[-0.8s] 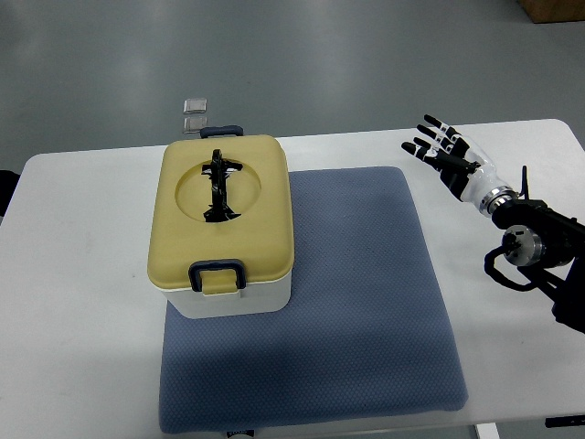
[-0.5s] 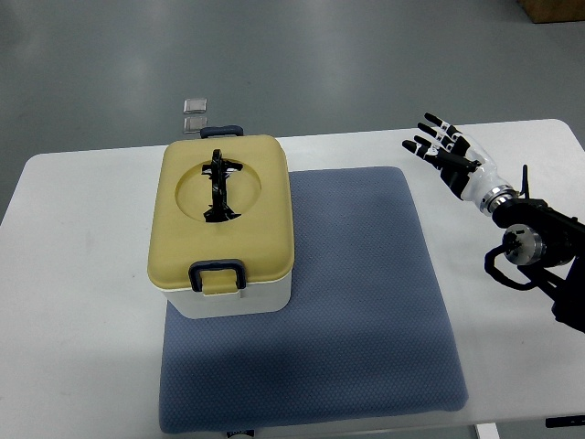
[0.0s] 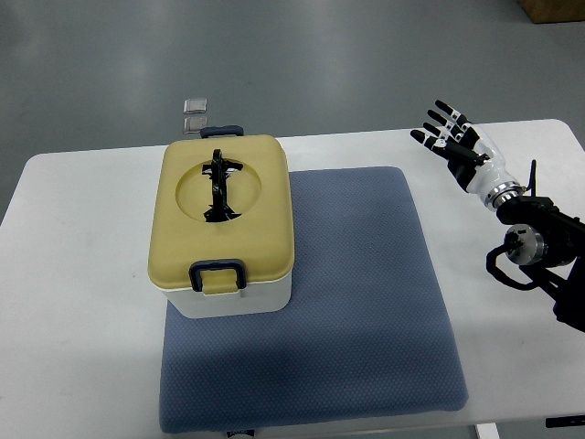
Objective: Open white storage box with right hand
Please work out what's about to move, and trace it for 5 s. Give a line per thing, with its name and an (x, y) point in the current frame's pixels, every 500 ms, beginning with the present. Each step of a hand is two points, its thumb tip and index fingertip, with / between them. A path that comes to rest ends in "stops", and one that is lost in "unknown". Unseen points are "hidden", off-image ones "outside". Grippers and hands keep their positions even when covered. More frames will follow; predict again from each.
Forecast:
white and black robot hand: (434, 149)/(412, 134) (439, 146)/(417, 130) (434, 149)/(413, 133) (411, 125)/(403, 98) (388, 100)/(393, 64) (358, 120)/(322, 59) (294, 144)/(220, 97) (274, 163)/(197, 134) (267, 181)/(195, 168) (251, 194)/(196, 193) (230, 195)/(201, 203)

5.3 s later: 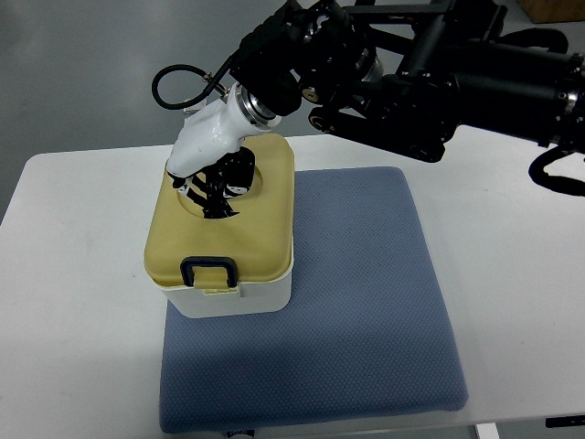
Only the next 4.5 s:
yellow box lid with black handle: (221, 209) (212, 183) (223, 142) (293, 115) (380, 141) (406, 181) (400, 210) (393, 219) stops
white and black robot hand: (226, 194)/(205, 205) (208, 167)/(186, 180) (216, 119)/(193, 130) (295, 82)/(271, 89) (388, 110)/(364, 116) (412, 152)/(390, 159) (406, 185)/(384, 191) (399, 204)/(372, 197) (402, 205)/(358, 159) (395, 133)/(377, 71)

